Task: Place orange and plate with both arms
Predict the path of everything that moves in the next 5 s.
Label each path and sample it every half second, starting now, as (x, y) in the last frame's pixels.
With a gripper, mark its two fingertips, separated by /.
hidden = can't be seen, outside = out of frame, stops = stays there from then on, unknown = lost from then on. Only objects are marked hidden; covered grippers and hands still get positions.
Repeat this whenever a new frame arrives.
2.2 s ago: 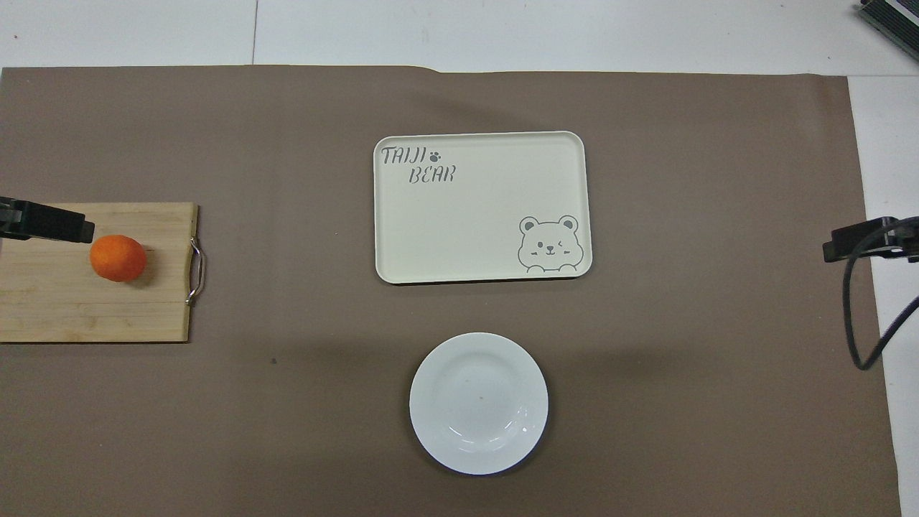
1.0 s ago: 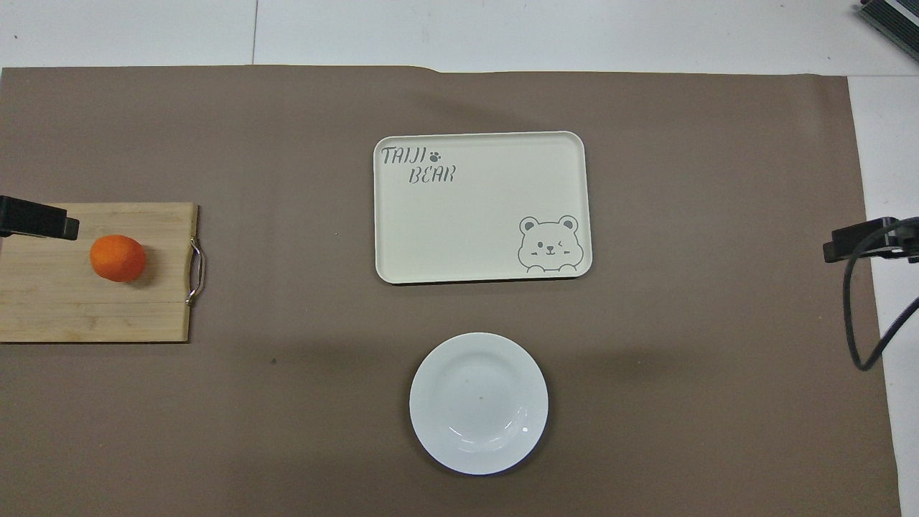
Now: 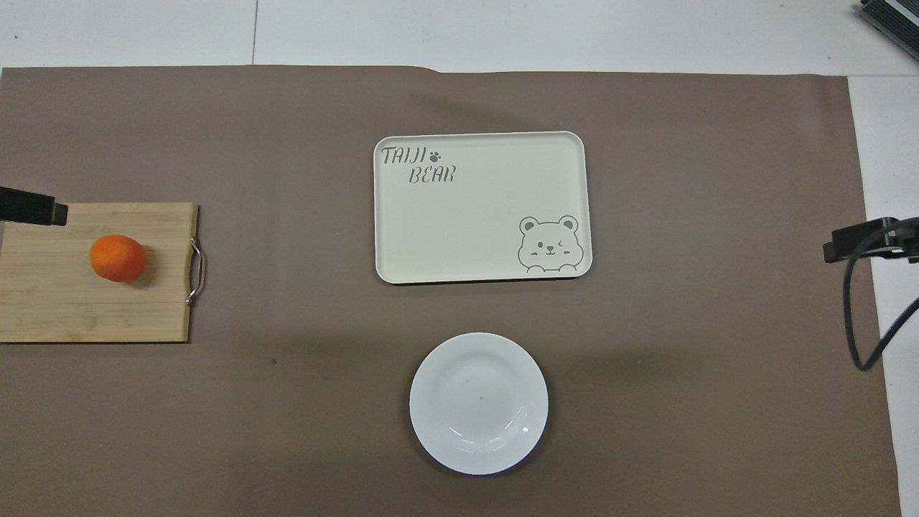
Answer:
orange: (118, 258) (118, 258) (118, 258) (118, 258) (118, 258) (111, 252) (119, 247) (216, 278) (340, 319) hidden hidden
robot's left gripper: (55, 213)/outside (35, 192)/outside (78, 213)/(15, 202) (134, 240)/(81, 230) (137, 252)/(85, 243) (127, 251)/(86, 243) (118, 239)/(73, 228) (231, 257)/(184, 247) (378, 319)/(332, 306) (492, 396)/(447, 381) (527, 435)/(484, 419)

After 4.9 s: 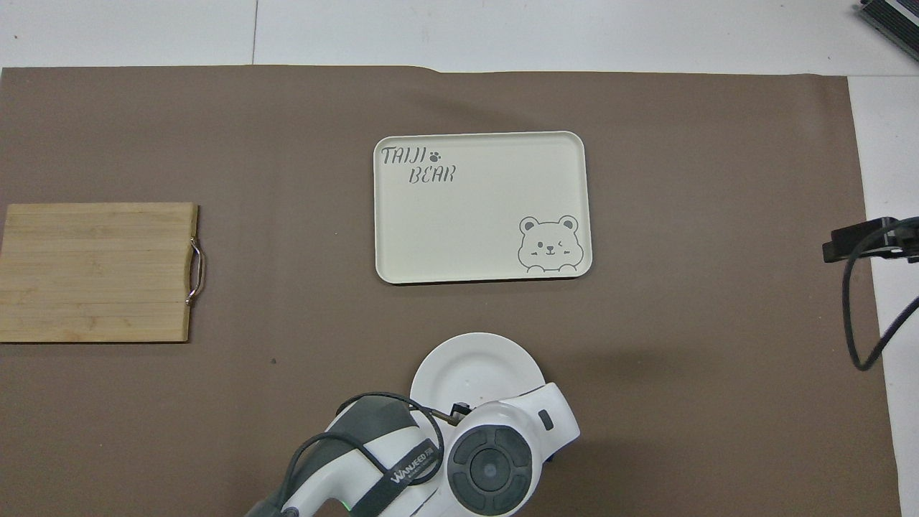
orange: hidden hidden hidden (494, 409) (494, 409) (494, 409) (494, 409) (494, 409) (492, 418) (489, 405) (499, 373)
white round plate: (478, 404) (478, 404) (478, 404) (478, 404) (478, 404) (478, 404) (478, 404) (478, 404) (476, 406) (482, 397) (495, 369)
robot's left gripper: (526, 430)/(484, 415) (520, 414)/(479, 402) (517, 400)/(466, 387) (510, 362)/(455, 353) (418, 282)/(358, 271) (236, 224)/(169, 205) (146, 224)/(71, 207) (91, 237)/(12, 220) stops
robot's right gripper: (910, 253)/(831, 252) (881, 269)/(807, 269) (781, 281)/(724, 276) (666, 301)/(624, 289) (617, 337)/(581, 335) (581, 388)/(544, 389) (557, 418)/(526, 419) (536, 424)/(516, 422) (516, 423)/(512, 423) (524, 416)/(521, 415) (534, 393)/(531, 392)

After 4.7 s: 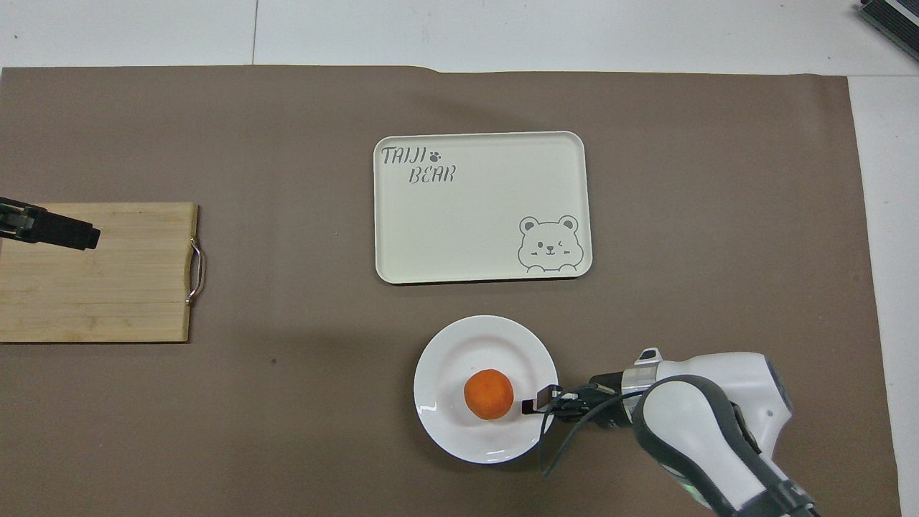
orange: (488, 393) (508, 355) (512, 278) (515, 208) (509, 190) (504, 194) (485, 193) (490, 197) stops
white round plate: (487, 389) (503, 351) (506, 271) (508, 199) (504, 187) (495, 191) (480, 190) stops
robot's left gripper: (87, 237)/(7, 219) (87, 237)/(7, 220) (88, 237)/(8, 220) (88, 237)/(8, 220) (88, 237)/(9, 220) (89, 238)/(10, 221) (90, 239)/(11, 221) (92, 240)/(12, 222) (92, 240)/(12, 222) (97, 240)/(17, 221) (118, 241)/(39, 219)
robot's right gripper: (527, 409)/(525, 407) (542, 375)/(540, 373) (551, 298)/(549, 296) (543, 229)/(541, 227) (537, 219)/(535, 217) (533, 223)/(531, 221) (532, 219)/(518, 203) (612, 200)/(577, 188) (746, 194)/(695, 195) (856, 228)/(789, 238) (911, 239)/(832, 241)

